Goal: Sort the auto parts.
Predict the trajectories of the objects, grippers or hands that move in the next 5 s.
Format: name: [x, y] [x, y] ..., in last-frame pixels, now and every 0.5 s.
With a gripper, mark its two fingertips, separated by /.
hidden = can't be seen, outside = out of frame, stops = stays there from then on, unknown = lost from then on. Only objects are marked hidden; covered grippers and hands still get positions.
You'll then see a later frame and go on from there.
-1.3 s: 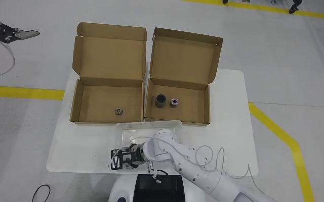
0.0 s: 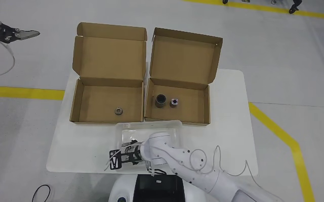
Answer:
tapered roller bearing: hidden hidden [128, 141] [119, 136] [116, 117] [116, 92] [109, 74] [109, 70] [115, 83] [121, 96] hidden
robot's right gripper: [128, 163]/[127, 146] [128, 153]/[128, 150] [127, 146]/[127, 142] [116, 143]/[117, 138] [114, 125]/[115, 120] [115, 100]/[116, 94] [106, 80]/[108, 73] [106, 81]/[108, 72] [115, 93]/[117, 87] [119, 103]/[120, 99] [120, 104]/[121, 100]

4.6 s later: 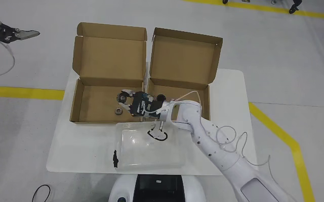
tapered roller bearing: [122, 98] hidden hidden hidden hidden hidden [129, 106] stops
robot's right gripper: [119, 104]/[120, 99] [120, 104]/[121, 100] [120, 105]/[121, 102] [121, 111]/[126, 98] [109, 115]/[118, 89] [111, 118]/[122, 88] [138, 121]/[155, 92] [168, 128]/[192, 104] [191, 138]/[220, 117] [204, 146]/[238, 128] [204, 147]/[239, 129]

